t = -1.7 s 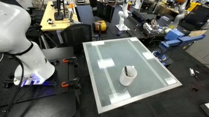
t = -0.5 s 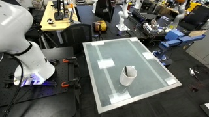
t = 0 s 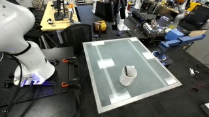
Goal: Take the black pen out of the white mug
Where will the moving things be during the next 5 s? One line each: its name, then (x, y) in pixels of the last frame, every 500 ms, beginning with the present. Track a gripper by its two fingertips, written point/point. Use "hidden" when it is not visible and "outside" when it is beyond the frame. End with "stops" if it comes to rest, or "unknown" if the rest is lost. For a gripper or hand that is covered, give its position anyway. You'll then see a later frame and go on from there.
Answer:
gripper: (117, 29)/(124, 19) (121, 42)/(130, 31) (122, 58)/(133, 47) (120, 64)/(131, 55) (120, 62)/(132, 54) (120, 63)/(131, 54) (120, 65)/(131, 57) (121, 68)/(133, 61) (123, 70)/(135, 64) (126, 72)/(135, 66) (127, 72)/(135, 67)

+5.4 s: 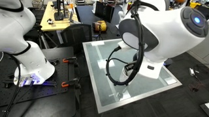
black pen: (127, 74) (127, 74) (127, 74) (127, 74) (127, 74) (127, 74) (127, 74) (127, 75) (130, 73) (132, 68) (130, 59)
gripper: (128, 70)/(135, 66) (128, 69)/(132, 66) (126, 71)/(130, 69) (125, 72)/(129, 70) (125, 72)/(128, 70) (124, 72)/(128, 70) (126, 71)/(127, 70) (126, 70)/(127, 70) (129, 69)/(130, 68) (130, 63)/(132, 62) (129, 54)/(130, 53)

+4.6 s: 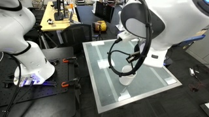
black pen: (133, 66) (129, 57) (125, 48) (122, 48) (122, 53) (120, 58) (120, 62) (121, 62) (122, 61) stops
gripper: (131, 61)/(132, 60) (128, 52)/(129, 51) (122, 43)/(123, 41) (118, 43)/(119, 41) (118, 49)/(119, 48) (117, 55)/(117, 54) (117, 58)/(117, 57) (118, 60)/(118, 59) (119, 61)/(120, 57) (121, 60)/(123, 53) (125, 55)/(126, 47)

